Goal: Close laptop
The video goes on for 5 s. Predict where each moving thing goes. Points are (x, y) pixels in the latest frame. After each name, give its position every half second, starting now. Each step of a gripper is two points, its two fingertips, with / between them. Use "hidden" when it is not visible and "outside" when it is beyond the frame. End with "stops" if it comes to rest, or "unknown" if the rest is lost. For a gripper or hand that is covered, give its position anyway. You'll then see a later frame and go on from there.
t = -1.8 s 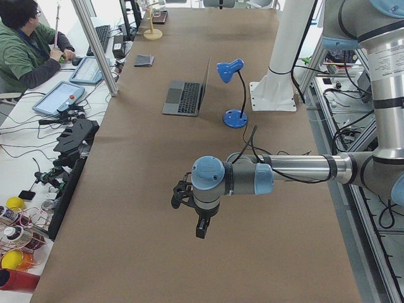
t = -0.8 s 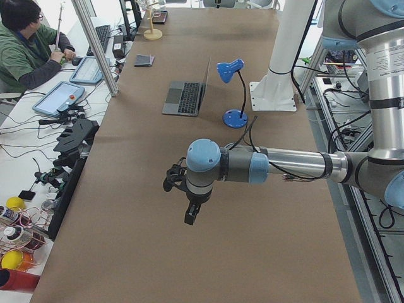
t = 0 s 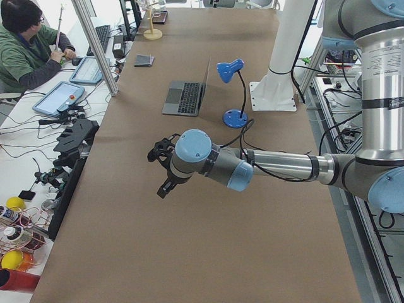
robot's left gripper: (164, 194)/(180, 176) (169, 171)/(185, 156) (182, 152)/(194, 137) (198, 137)/(207, 123) (210, 117)/(210, 116) (214, 105)/(214, 105) (213, 98)/(213, 98) (213, 95)/(213, 95) (208, 92)/(208, 92) (197, 89)/(197, 89) (185, 90)/(185, 90)
robot's right gripper: (216, 10)/(212, 7) (214, 14)/(212, 13) (211, 29)/(210, 28) (221, 44)/(220, 44) (227, 54)/(227, 54) (225, 62)/(225, 62) (224, 65)/(224, 65) (218, 64)/(218, 64) (211, 63)/(211, 63) (204, 63)/(204, 63) (194, 64)/(194, 64)

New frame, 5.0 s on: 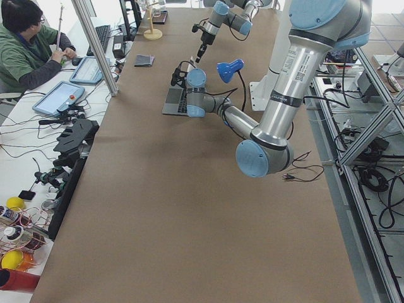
robot's left gripper: (184, 90)/(184, 90) (174, 97)/(174, 97) (169, 107)/(169, 107) (171, 101)/(171, 101) (172, 94)/(172, 93) (167, 108)/(172, 96) (146, 148)/(159, 133) (146, 186)/(161, 167) (165, 220)/(179, 198) (176, 234)/(186, 210) (178, 235)/(184, 209)
robot's right gripper: (194, 64)/(194, 64) (187, 68)/(187, 68) (183, 75)/(183, 75) (183, 75)/(183, 75) (184, 70)/(184, 70) (189, 56)/(191, 53) (197, 38)/(199, 31) (205, 19)/(205, 12) (215, 5)/outside (220, 5)/outside (221, 6)/(220, 1)

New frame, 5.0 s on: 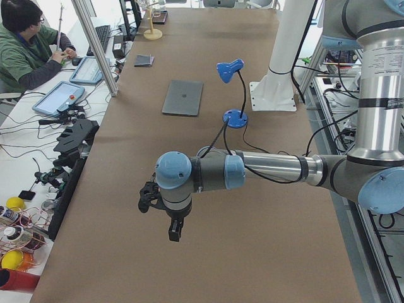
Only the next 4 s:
robot's left gripper: (178, 235)/(184, 209) (186, 240)/(191, 215) (195, 248)/(201, 222) (196, 248)/(202, 223) (198, 249)/(203, 224) (206, 254)/(210, 228) stops

